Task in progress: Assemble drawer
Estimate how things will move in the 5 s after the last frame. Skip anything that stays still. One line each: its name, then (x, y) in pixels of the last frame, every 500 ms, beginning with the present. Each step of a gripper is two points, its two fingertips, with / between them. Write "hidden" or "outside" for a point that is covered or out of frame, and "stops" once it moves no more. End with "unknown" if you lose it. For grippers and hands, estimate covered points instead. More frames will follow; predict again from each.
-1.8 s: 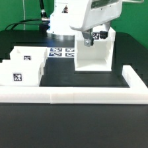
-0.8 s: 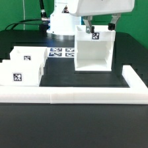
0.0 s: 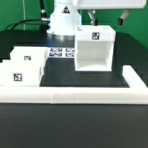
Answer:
white drawer housing box: (94, 48) (94, 48) (94, 48) (94, 48) (93, 49) (92, 50) (91, 54) (93, 61) (93, 62) (92, 59) (93, 58)
gripper: (97, 26)/(118, 25) (100, 28)/(121, 28) (99, 33)/(119, 33) (103, 33)/(114, 33) (108, 33)/(109, 33) (107, 34)/(109, 34) (108, 40)/(110, 40) (112, 46)/(114, 46) (113, 46)/(115, 46) (115, 47)/(116, 47) (110, 46)/(112, 47)

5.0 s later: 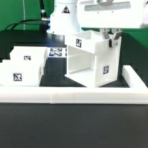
white drawer housing box: (93, 58) (100, 59) (106, 60) (115, 63) (117, 64) stops
gripper: (110, 46)/(112, 47) (113, 46)/(114, 46) (116, 49)/(116, 49) (125, 55)/(126, 55) (129, 56)/(129, 57) (127, 55)/(132, 58) (125, 53)/(136, 58) (113, 41)/(130, 44) (99, 33)/(124, 35) (79, 36)/(108, 33) (49, 43)/(76, 39)

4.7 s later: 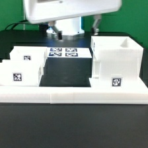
white drawer tray with knob: (20, 73) (20, 73) (20, 73) (20, 73) (20, 73) (20, 73) (21, 73) (22, 74) (29, 71) (34, 70) (46, 72)
gripper: (61, 39)/(88, 35) (49, 44)/(76, 40) (38, 57)/(62, 56) (33, 63)/(57, 62) (30, 72)/(54, 71) (30, 74)/(53, 73) (40, 74)/(43, 74) (41, 74)/(42, 74) (48, 67)/(49, 67) (47, 67)/(49, 67) (51, 68)/(52, 67)

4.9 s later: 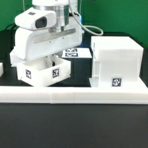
white drawer tray with knob: (43, 71) (54, 74) (60, 75) (65, 76) (70, 77) (74, 78) (77, 78) (79, 78) (81, 79) (82, 79) (82, 79)
gripper: (52, 67)/(53, 67) (54, 70)/(55, 70) (53, 71)/(53, 70) (55, 71)/(55, 70) (63, 72)/(63, 72) (66, 74)/(66, 74) (67, 75)/(67, 74) (68, 75)/(68, 74) (70, 75)/(70, 75) (70, 76)/(70, 75) (72, 76)/(72, 75)

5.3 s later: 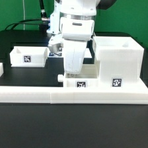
white drawer tray with knob: (81, 79) (84, 79) (84, 80) (84, 79) (82, 79) (83, 78) (83, 78) (83, 78) (81, 78) (78, 80) (62, 78)
gripper: (72, 76)/(72, 75) (72, 76)/(72, 76) (75, 77)/(74, 76) (75, 77)/(75, 76) (71, 76)/(71, 76) (74, 77)/(74, 76) (72, 77)/(72, 76) (72, 77)/(72, 76) (71, 77)/(71, 76) (69, 78)/(69, 75) (50, 74)/(52, 67)

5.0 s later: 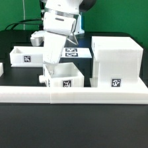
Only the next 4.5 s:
white drawer tray with knob: (62, 78) (61, 77) (54, 76) (52, 76) (51, 75) (51, 75) (50, 75) (46, 73) (45, 74) (47, 75)
gripper: (50, 74)/(52, 67) (48, 75)/(49, 67) (38, 75)/(38, 66) (46, 76)/(43, 66) (50, 76)/(45, 65) (49, 76)/(42, 64) (45, 72)/(38, 62) (41, 68)/(40, 66) (42, 68)/(42, 66) (49, 67)/(49, 66)

